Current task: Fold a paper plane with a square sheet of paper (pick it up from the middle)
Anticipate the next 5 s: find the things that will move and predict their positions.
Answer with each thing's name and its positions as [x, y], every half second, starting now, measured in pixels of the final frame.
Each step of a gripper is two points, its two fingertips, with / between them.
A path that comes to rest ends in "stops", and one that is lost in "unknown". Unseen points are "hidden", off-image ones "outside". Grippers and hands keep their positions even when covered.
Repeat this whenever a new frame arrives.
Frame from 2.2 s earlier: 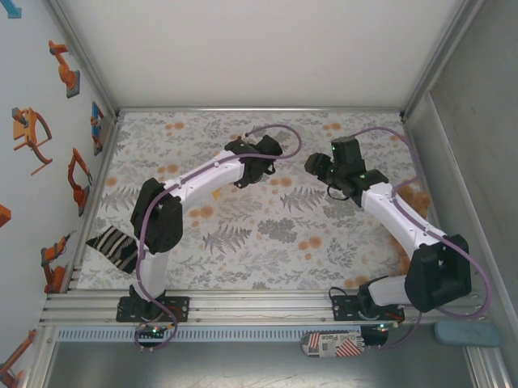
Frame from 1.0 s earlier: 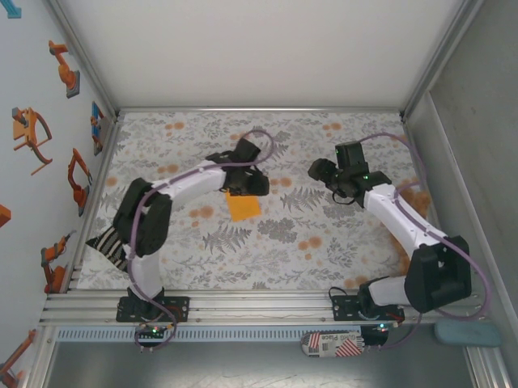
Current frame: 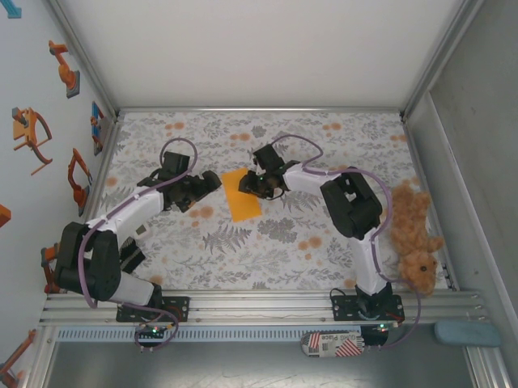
orange sheet of paper: [241, 195] [260, 198] [264, 199] stops
robot's left gripper: [196, 199]/[217, 185] [225, 204]/[242, 193] [236, 207]/[248, 198] [242, 211]/[251, 205] [247, 212]/[252, 208] [249, 204]/[255, 200] [249, 204]/[255, 201] [252, 207]/[258, 204] [253, 211]/[259, 207] [253, 209]/[258, 206] [249, 216]/[255, 214]
robot's right gripper: [241, 190]/[249, 193] [266, 195]/[272, 199] [263, 193]/[267, 195] [266, 206]/[269, 207] stops

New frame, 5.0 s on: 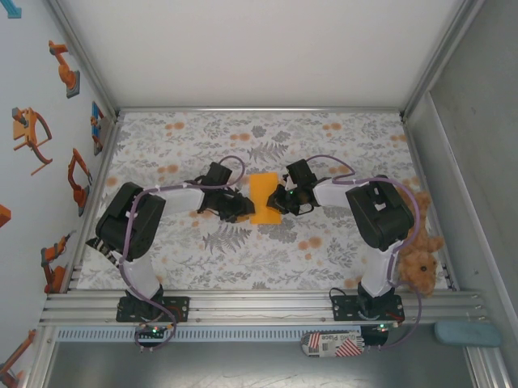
robot's left gripper: [249, 217]/[255, 214] [251, 222]/[257, 220] [255, 213]/[260, 210] [254, 206]/[257, 204] [255, 203]/[255, 203] [256, 197]/[256, 197] [257, 195]/[257, 195] [256, 197]/[256, 197] [256, 197]/[257, 197] [242, 186]/[247, 181] [253, 197]/[255, 196]
robot's right gripper: [267, 206]/[269, 208] [268, 206]/[269, 208] [268, 206]/[269, 207] [268, 206]/[269, 207] [266, 192]/[278, 198] [266, 198]/[285, 191] [260, 220]/[275, 204] [262, 211]/[272, 199] [262, 210]/[264, 207] [258, 219]/[258, 219] [254, 224]/[254, 224]

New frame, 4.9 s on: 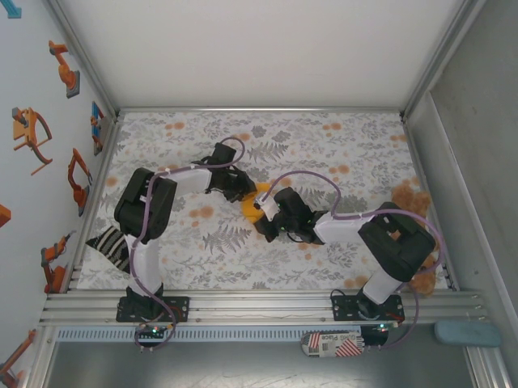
robot's left gripper: [254, 195]/[256, 193] [253, 197]/[253, 197] [253, 197]/[253, 197] [253, 197]/[253, 197] [253, 197]/[254, 197] [253, 197]/[254, 197] [253, 197]/[254, 197] [244, 195]/[246, 194] [254, 207]/[255, 207] [256, 210]/[257, 210] [255, 214]/[255, 214]
robot's right gripper: [254, 223]/[254, 223] [258, 222]/[258, 222] [262, 214]/[262, 214] stops

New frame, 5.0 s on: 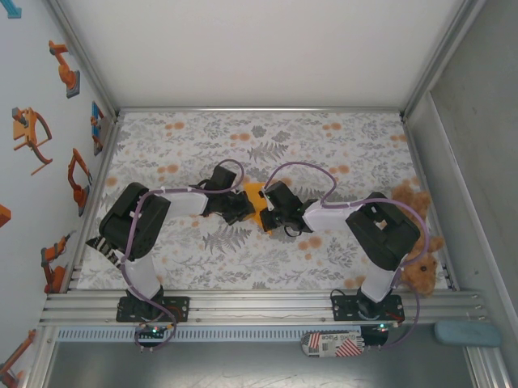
robot's left gripper: [255, 214]/[255, 214] [254, 214]/[255, 214] [250, 193]/[252, 192] [251, 194]/[252, 193] [251, 194]/[252, 193] [251, 194]/[252, 194] [251, 194]/[252, 194] [249, 189]/[250, 188] [256, 208]/[257, 207] [255, 213]/[256, 212] [253, 215]/[254, 214]

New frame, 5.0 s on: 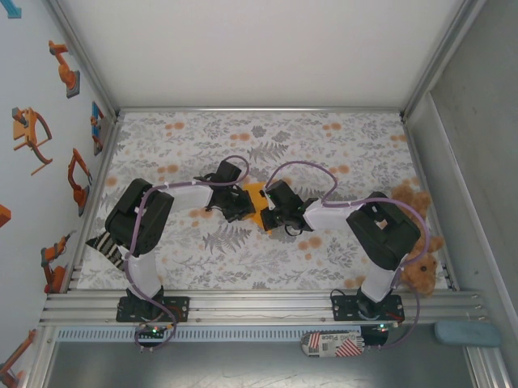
robot's right gripper: [264, 217]/[264, 217] [263, 214]/[270, 213] [265, 206]/[270, 206] [258, 221]/[258, 221] [259, 225]/[259, 225] [258, 225]/[259, 225] [258, 225]/[258, 225] [258, 219]/[258, 219] [259, 223]/[259, 223] [262, 225]/[262, 225] [274, 236]/[274, 236]

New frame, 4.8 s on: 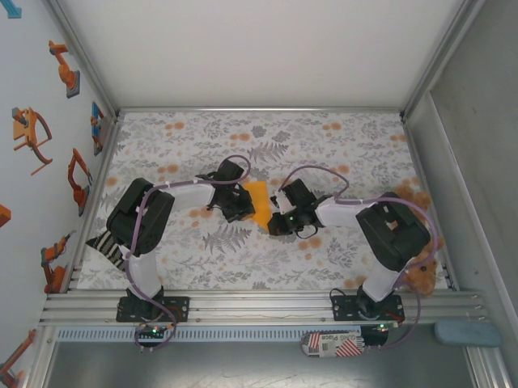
robot's left gripper: [251, 216]/[252, 215] [251, 215]/[252, 215] [252, 213]/[253, 212] [255, 206]/[257, 205] [248, 207]/[250, 206] [243, 207]/[245, 206] [219, 191]/[226, 188] [228, 200]/[237, 194] [246, 205]/[250, 202] [246, 207]/[249, 205] [238, 203]/[244, 199]
robot's right gripper: [269, 231]/[269, 231] [269, 224]/[269, 224] [263, 221]/[263, 221] [263, 221]/[263, 221] [262, 220]/[263, 220] [262, 219]/[262, 219] [260, 211]/[261, 211] [258, 199]/[260, 200] [257, 207]/[260, 207] [258, 212]/[261, 212] [260, 212]/[261, 212]

